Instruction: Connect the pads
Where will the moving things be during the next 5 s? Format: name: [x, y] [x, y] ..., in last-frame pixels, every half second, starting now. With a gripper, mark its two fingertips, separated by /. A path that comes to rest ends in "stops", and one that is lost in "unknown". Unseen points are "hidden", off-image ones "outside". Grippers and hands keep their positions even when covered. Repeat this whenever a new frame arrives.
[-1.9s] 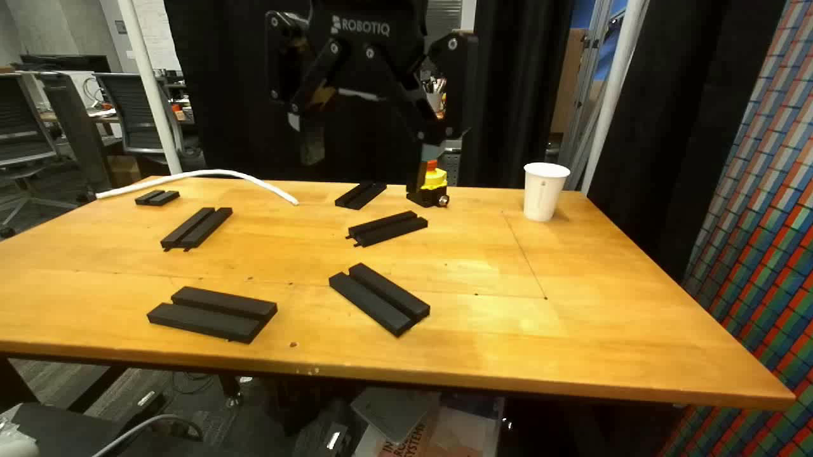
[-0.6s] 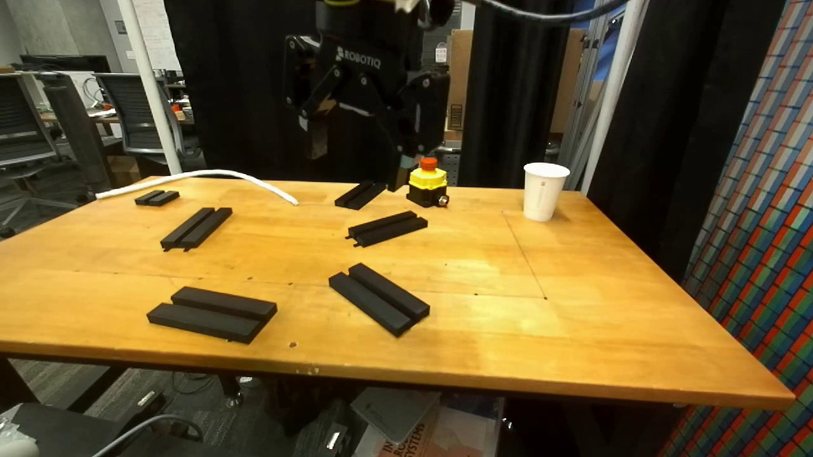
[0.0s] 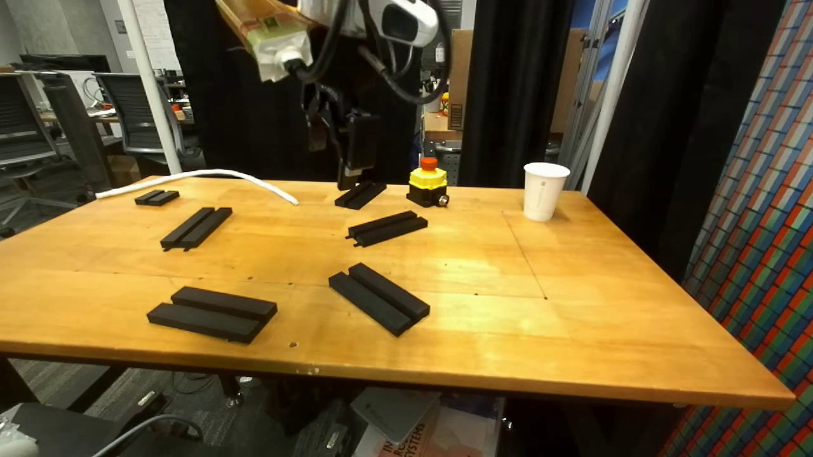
gripper: [348, 188]/[320, 153] [306, 204]/[308, 170] [287, 216]/[312, 186] [286, 225]/[329, 202] [291, 256]/[338, 234] [320, 278]/[362, 252] [338, 304]/[376, 275] [363, 301]/[398, 268] [370, 294]/[404, 261] [366, 288]/[401, 256] [355, 281]/[391, 250]

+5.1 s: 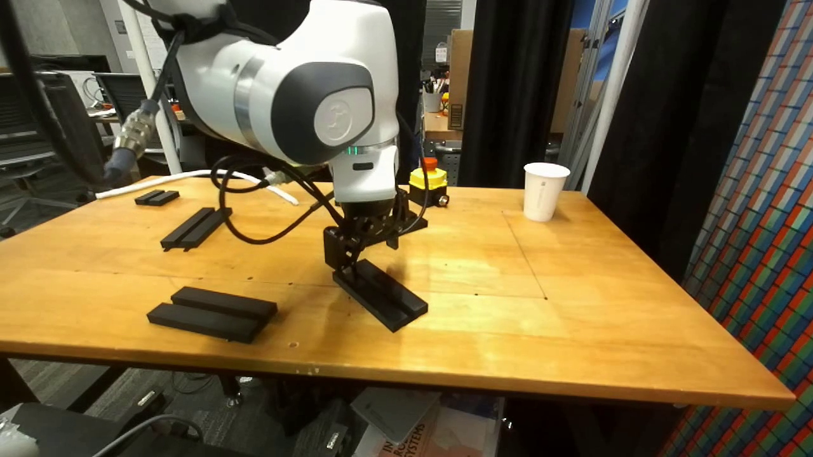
black grooved pad: [380, 294] [380, 294] [380, 294] [380, 294] [380, 294] [380, 294] [385, 289] [387, 274] [385, 247] [381, 222] [348, 226]
gripper: [355, 279]/[391, 248] [343, 265]/[382, 239] [338, 269]/[377, 245] [335, 285]/[375, 261] [338, 293]/[377, 269] [347, 299]/[384, 275] [359, 292]/[386, 274] [369, 287]/[390, 267] [390, 266]/[395, 244] [373, 236]/[365, 215] [330, 232]/[312, 212]

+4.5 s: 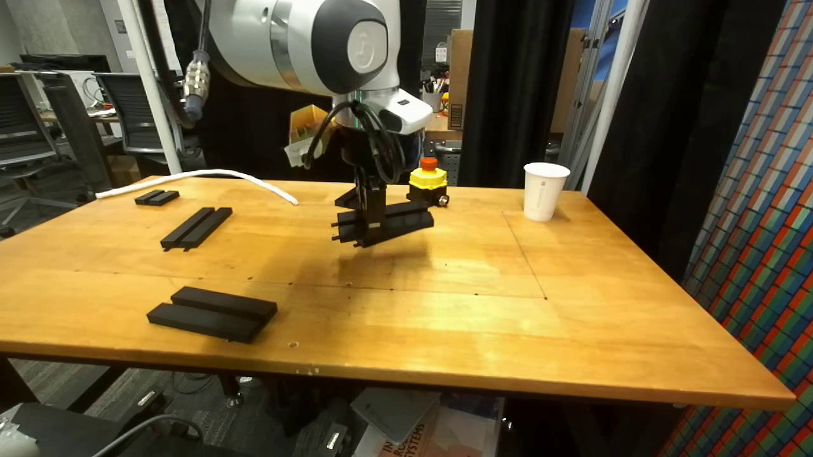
black grooved pad: [384, 222] [350, 226] [316, 230] [297, 234] [287, 236] [279, 237] [277, 242] [291, 248] [309, 249] [325, 248] [330, 247]
gripper: [375, 237]/[368, 216] [333, 231]/[316, 212] [304, 242]/[283, 223] [299, 248]/[283, 230] [280, 248]/[270, 232] [269, 246]/[263, 232] [269, 250]/[262, 238] [282, 260]/[274, 249] [310, 260]/[298, 249] [329, 259]/[314, 247] [334, 257]/[317, 243]

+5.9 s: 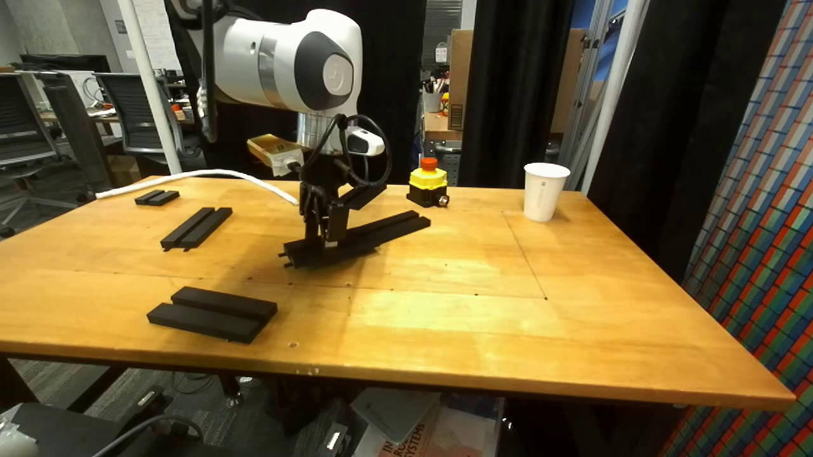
black grooved pad: [328, 246] [321, 246] [319, 246] [319, 245] [314, 245] [310, 245] [310, 245] [316, 246] stops
gripper: [329, 259]/[313, 245] [321, 259]/[306, 245] [317, 260]/[302, 245] [320, 257]/[304, 242] [312, 255]/[296, 241] [306, 255]/[290, 241] [305, 259]/[290, 244] [311, 259]/[296, 244] [321, 260]/[305, 245] [320, 259]/[304, 243] [314, 258]/[299, 242]

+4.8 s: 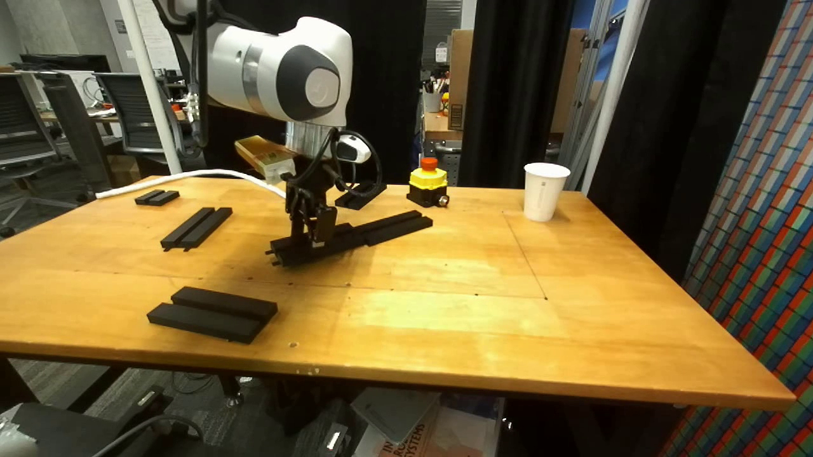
black grooved pad: [318, 245] [318, 245] [328, 244] stops
gripper: [315, 258]/[299, 242] [314, 258]/[299, 242] [324, 258]/[308, 242] [331, 257]/[316, 242] [330, 258]/[314, 244] [342, 259]/[320, 240] [356, 248]/[335, 230] [339, 209]/[321, 193] [284, 199]/[285, 180] [250, 214]/[274, 197] [234, 233]/[258, 209]

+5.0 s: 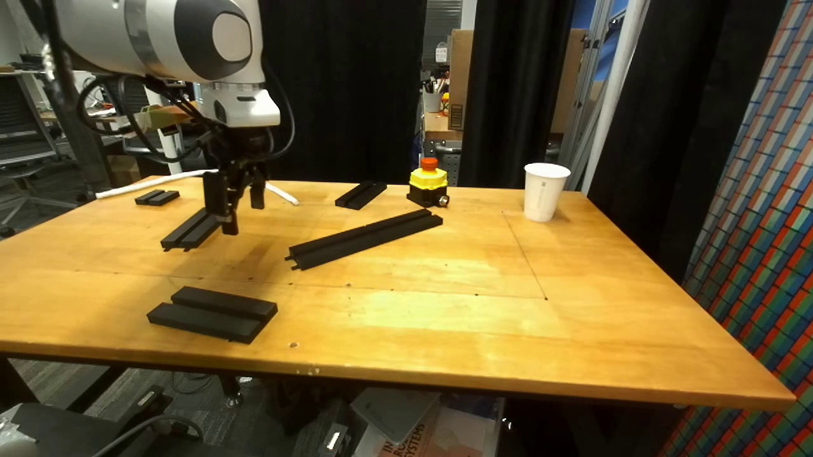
black grooved pad: [213, 314] [213, 314] [213, 314] [213, 314] [213, 314] [213, 314] [217, 310] [224, 303] [228, 300] [233, 295] [238, 291]
gripper: [234, 233]/[258, 209] [208, 259]/[236, 228] [198, 258]/[230, 226] [168, 276]/[210, 246] [163, 302]/[208, 274] [178, 327]/[220, 296] [188, 328]/[228, 295] [199, 324]/[236, 290] [201, 315]/[236, 279] [201, 311]/[238, 275] [212, 300]/[250, 266]

